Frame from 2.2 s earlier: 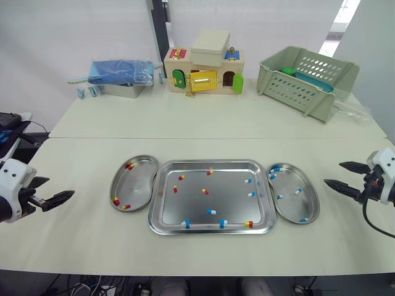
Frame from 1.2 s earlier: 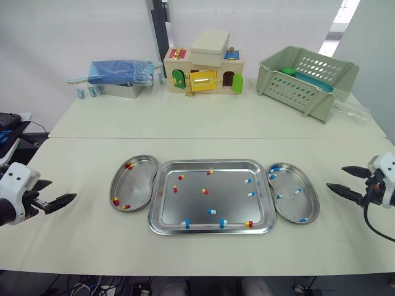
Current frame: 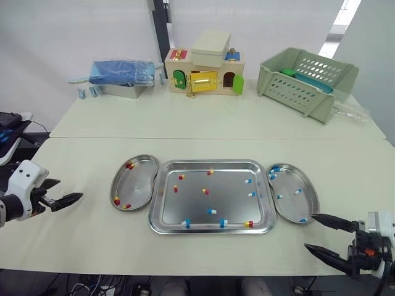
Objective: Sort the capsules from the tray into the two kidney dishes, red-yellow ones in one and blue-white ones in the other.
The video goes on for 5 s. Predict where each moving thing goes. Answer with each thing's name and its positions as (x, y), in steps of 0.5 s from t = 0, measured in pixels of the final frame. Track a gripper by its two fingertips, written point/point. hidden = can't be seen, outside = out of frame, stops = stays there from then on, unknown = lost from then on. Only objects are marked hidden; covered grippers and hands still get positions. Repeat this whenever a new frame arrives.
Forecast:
red-yellow capsule: (175, 189) (176, 189) (177, 189) (177, 189) (177, 189) (177, 189) (176, 189) (173, 187) (149, 184) (128, 187) (129, 188)
left gripper: (61, 181)/(83, 194) (94, 175)/(111, 193) (136, 168)/(145, 193) (169, 181)/(169, 195) (179, 180)/(177, 194) (177, 182)/(177, 197) (178, 183)/(178, 195) (174, 184)/(174, 191) (151, 182)/(152, 188) (129, 185)/(132, 191) (129, 181)/(134, 191)
right gripper: (310, 215)/(304, 244) (294, 225)/(285, 257) (276, 236)/(267, 272) (273, 239)/(263, 273) (270, 242)/(258, 275) (269, 242)/(257, 275) (269, 241)/(256, 274) (268, 240)/(255, 273) (266, 235)/(254, 269) (267, 229)/(256, 264) (268, 228)/(257, 265)

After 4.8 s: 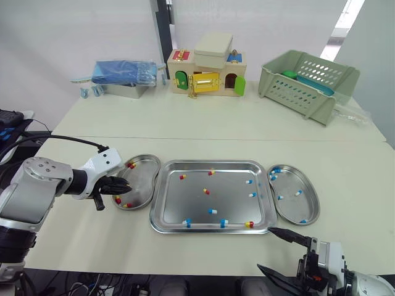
left gripper: (130, 183)/(132, 189) (129, 178)/(136, 194) (114, 177)/(127, 198) (54, 192)/(74, 209) (48, 200)/(69, 216) (102, 168)/(115, 190) (164, 163)/(169, 187) (178, 168)/(182, 181) (181, 170)/(184, 184) (182, 172)/(185, 181) (182, 173)/(185, 180)
right gripper: (267, 228)/(257, 265) (268, 229)/(259, 265) (283, 221)/(272, 254) (336, 189)/(322, 208) (343, 187)/(329, 206) (301, 220)/(293, 248) (266, 234)/(252, 266) (264, 226)/(248, 254) stops

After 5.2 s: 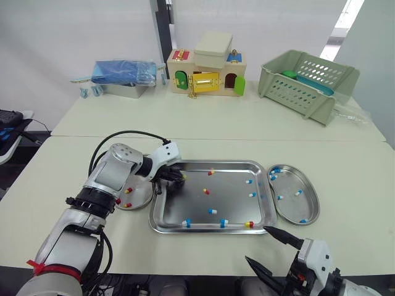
red-yellow capsule: (183, 177) (145, 180) (137, 181) (136, 183) (135, 186) stops
left gripper: (182, 174)/(185, 179) (144, 178)/(147, 182) (136, 179)/(139, 184) (135, 179)/(140, 186) (132, 176)/(143, 189) (130, 174)/(144, 192) (80, 183)/(101, 197) (42, 195)/(68, 210) (58, 190)/(82, 206) (101, 204)/(119, 230) (136, 229)/(151, 267)
right gripper: (262, 227)/(245, 256) (261, 232)/(251, 267) (263, 230)/(254, 265) (265, 227)/(255, 261) (267, 225)/(256, 260) (267, 224)/(256, 258) (331, 189)/(321, 210) (357, 179)/(344, 195) (356, 176)/(343, 193) (355, 172)/(343, 190) (353, 170)/(343, 190)

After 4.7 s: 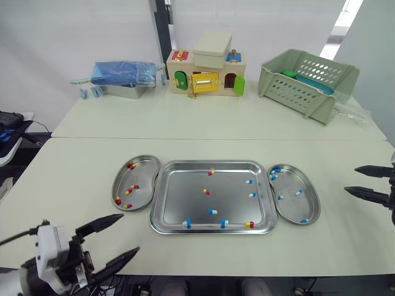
blue-white capsule: (186, 222) (188, 222) (188, 222) (187, 222) (186, 222) (186, 223) (185, 222) (184, 221) (201, 210) (278, 195) (308, 203)
left gripper: (124, 215)/(139, 247) (144, 238)/(159, 280) (142, 236)/(161, 273) (139, 234)/(162, 266) (137, 235)/(161, 266) (136, 236)/(161, 265) (135, 235)/(160, 263) (136, 234)/(161, 263) (144, 234)/(166, 269) (164, 233)/(179, 278) (171, 237)/(183, 285)
right gripper: (354, 170)/(344, 188) (352, 171)/(343, 191) (259, 170)/(262, 198) (191, 180)/(201, 210) (182, 194)/(191, 215) (180, 205)/(186, 220) (181, 213)/(185, 227) (181, 216)/(184, 226) (200, 207)/(201, 213) (277, 193)/(277, 198) (309, 198)/(307, 205)

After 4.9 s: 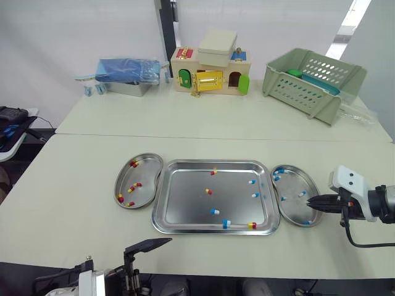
blue-white capsule: (310, 202) (303, 207) (297, 210) (295, 209) (293, 208) (293, 208) (293, 208) (294, 208) (295, 209) hidden hidden
left gripper: (173, 239)/(185, 289) (163, 228)/(179, 273) (120, 208)/(141, 241) (52, 186)/(79, 204) (38, 184)/(65, 200) (45, 185)/(70, 201) (66, 188)/(86, 211) (101, 203)/(122, 231) (138, 221)/(162, 254) (155, 230)/(182, 263) (157, 232)/(185, 264)
right gripper: (307, 200)/(306, 205) (315, 191)/(312, 208) (330, 187)/(323, 211) (346, 192)/(337, 213) (348, 194)/(338, 214) (349, 198)/(339, 218) (332, 216)/(328, 243) (288, 207)/(285, 235) (239, 189)/(235, 218) (215, 191)/(211, 213) (211, 202)/(208, 217)

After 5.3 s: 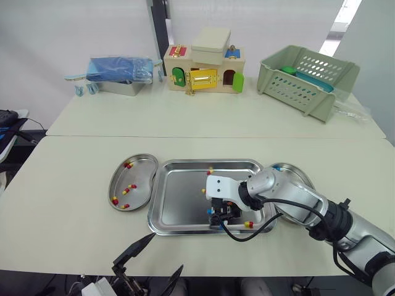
blue-white capsule: hidden hidden hidden (294, 208) (294, 216) (292, 217) (289, 218) (290, 218) stops
blue-white capsule: (212, 212) (213, 212) (240, 205) (297, 200) (289, 197) (287, 197) (286, 197) (287, 197) (287, 198) stops
left gripper: (156, 232)/(183, 265) (151, 237)/(177, 268) (157, 237)/(177, 276) (166, 234)/(178, 279) (164, 232)/(176, 276) (108, 212)/(126, 245) (52, 191)/(76, 214) (56, 181)/(78, 203) (110, 177)/(123, 203) (185, 181)/(185, 211) (198, 178)/(197, 205)
right gripper: (212, 205)/(209, 220) (212, 208)/(211, 215) (237, 202)/(237, 207) (294, 198)/(293, 202) (301, 191)/(296, 206) (320, 193)/(315, 212) (340, 194)/(334, 217) (333, 212)/(330, 241) (308, 227)/(303, 260) (276, 231)/(266, 267) (275, 228)/(262, 260)

